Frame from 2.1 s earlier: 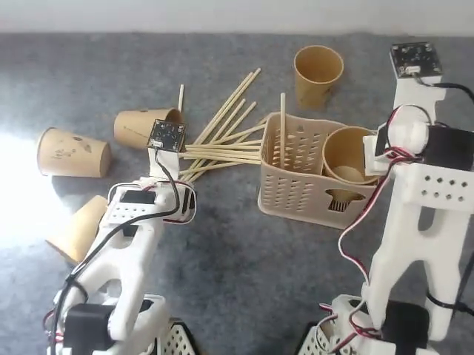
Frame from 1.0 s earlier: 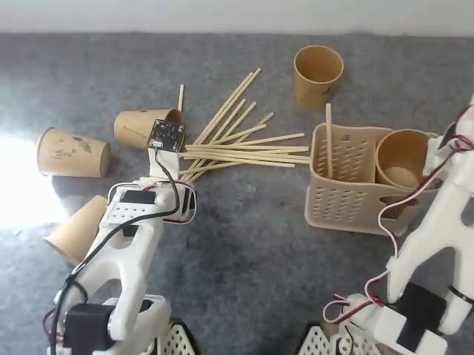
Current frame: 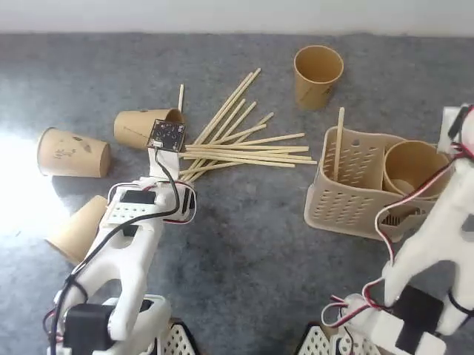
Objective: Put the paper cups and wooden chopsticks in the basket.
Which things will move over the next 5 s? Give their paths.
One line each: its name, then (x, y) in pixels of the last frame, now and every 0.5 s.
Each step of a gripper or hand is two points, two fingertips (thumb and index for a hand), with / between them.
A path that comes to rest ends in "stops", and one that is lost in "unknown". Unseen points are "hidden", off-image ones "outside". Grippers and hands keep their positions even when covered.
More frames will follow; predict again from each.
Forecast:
beige perforated basket: (378, 183) (378, 183) (378, 183) (378, 183) (378, 183) (378, 183) (378, 183) (379, 183) (383, 179) (394, 165) (404, 157)
brown paper cup: (411, 180) (411, 180) (411, 180) hidden (411, 180) (411, 180) (411, 180) (412, 180) (416, 171) (425, 151) (436, 144)
wooden chopstick: (337, 158) (337, 158) (337, 158) (337, 158) hidden (337, 158) (337, 158) (337, 158) (340, 153) (348, 136) (361, 126)
right gripper: (447, 151)/(467, 154) (430, 104)/(449, 106) (411, 98)/(430, 101) (365, 80)/(388, 80) (327, 88)/(350, 85) (411, 134)/(436, 135) (435, 163)/(458, 165) (437, 180)/(457, 183) (440, 171)/(453, 174) (448, 150)/(460, 154) (458, 144)/(469, 149)

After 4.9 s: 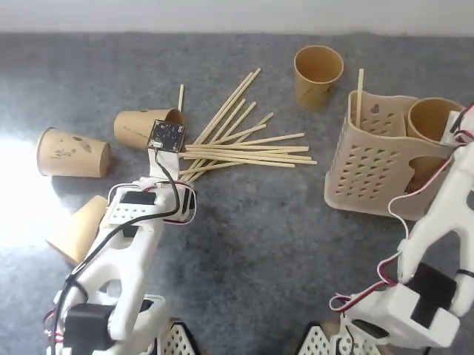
beige perforated basket: (401, 156) (415, 159) (418, 162) (411, 165) stops
brown paper cup: (434, 143) (446, 147) (449, 158) (441, 169) stops
wooden chopstick: (358, 126) (372, 127) (378, 128) (376, 129) (378, 128) (380, 127) hidden hidden hidden (381, 126) (381, 126)
right gripper: (456, 142)/(468, 146) (465, 153)/(471, 158) (466, 169)/(473, 173) (461, 182)/(472, 187) (463, 180)/(473, 186) (464, 179)/(473, 185) (420, 142)/(436, 149) (353, 89)/(378, 95) (318, 75)/(341, 72) (319, 83)/(341, 80) (313, 90)/(334, 86)
human hand: outside outside outside outside outside outside outside outside outside (346, 353)/(311, 332) (315, 353)/(285, 333)

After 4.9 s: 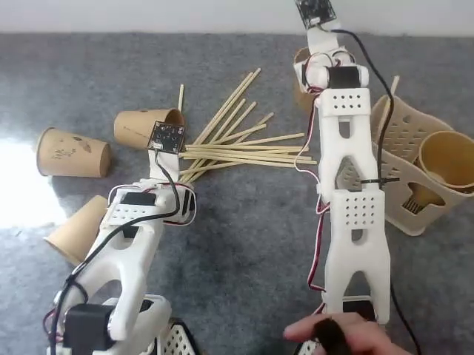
right gripper: (314, 90)/(335, 86) (310, 90)/(331, 85) (305, 91)/(326, 84) (299, 93)/(318, 86) (303, 96)/(315, 90) (311, 96)/(320, 92) (344, 82)/(354, 79) (377, 68)/(387, 66) (404, 71)/(414, 70) (420, 102)/(431, 102) (437, 133)/(447, 133)
human hand: (315, 353)/(286, 333) (314, 354)/(283, 334) (304, 354)/(274, 339) (295, 354)/(270, 344) (315, 354)/(287, 337) (350, 354)/(311, 326) outside outside outside outside outside

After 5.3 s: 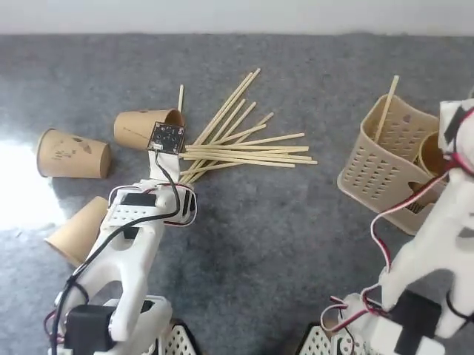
wooden chopstick: (381, 126) (385, 122) (380, 126) (380, 126) (388, 135) stops
brown paper cup: (459, 151) (453, 145) (441, 151) (437, 161) (450, 164) hidden (450, 164) stops
left gripper: (167, 200)/(159, 200) (167, 200)/(159, 200) (167, 200)/(159, 200) (167, 200)/(159, 200) (167, 200)/(159, 200) (167, 200)/(159, 200) (157, 169)/(127, 176) (65, 209)/(43, 222) (62, 228)/(44, 240) (59, 248)/(46, 258) (65, 250)/(49, 256)
right gripper: (447, 151)/(457, 152) (440, 145)/(450, 146) (424, 150)/(434, 152) (417, 163)/(429, 164) (434, 164)/(452, 167) (413, 121)/(438, 129) (393, 151)/(416, 148) (385, 175)/(407, 175) (401, 190)/(423, 192) (416, 206)/(438, 209) (401, 198)/(425, 202)

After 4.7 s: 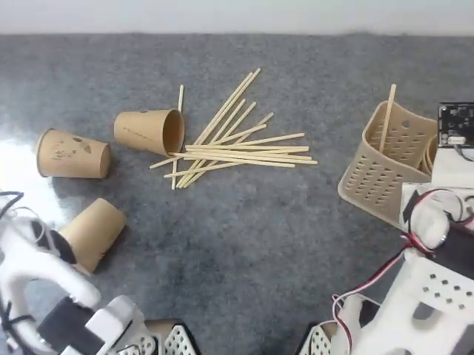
brown paper cup: (89, 236) (82, 229) (85, 229) (85, 231) (85, 232) (85, 232) (87, 232) (98, 227) (122, 209) (162, 179) (197, 177)
left gripper: (73, 259)/(53, 262) (59, 244)/(46, 253) (74, 234)/(56, 243) (38, 240)/(23, 253) (22, 241)/(11, 257) (37, 235)/(31, 253) (52, 229)/(49, 248) (69, 222)/(68, 236) (95, 195)/(96, 206) (150, 165)/(149, 173) (184, 162)/(184, 169)
right gripper: (415, 204)/(437, 207) (393, 194)/(416, 198) (367, 203)/(391, 204) (364, 199)/(386, 200) (361, 197)/(383, 198) (360, 197)/(382, 199) (358, 197)/(381, 199) (358, 197)/(381, 199) (358, 197)/(381, 199) (358, 199)/(380, 200) (357, 201)/(379, 202)

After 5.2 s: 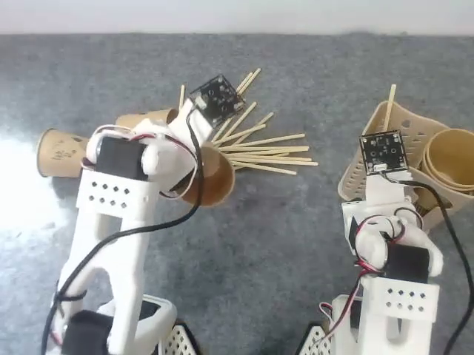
brown paper cup: (206, 175) (210, 184) (209, 187) (209, 190) (209, 190) (209, 190) (209, 190) (209, 190) (209, 190) (212, 187) (213, 186)
left gripper: (191, 158)/(190, 166) (200, 162)/(192, 167) (206, 160)/(190, 161) (211, 158)/(187, 155) (133, 115)/(104, 124) (76, 207)/(56, 217) (106, 232)/(89, 240) (112, 226)/(95, 235) (114, 224)/(97, 233) (115, 224)/(98, 233) (118, 222)/(101, 231)
right gripper: (357, 201)/(379, 202) (357, 201)/(379, 202) (356, 202)/(378, 202) (356, 202)/(378, 203) (347, 175)/(370, 177) (314, 136)/(338, 130) (265, 143)/(287, 136) (232, 174)/(253, 164) (218, 188)/(239, 176) (219, 185)/(234, 175) (220, 180)/(230, 174)

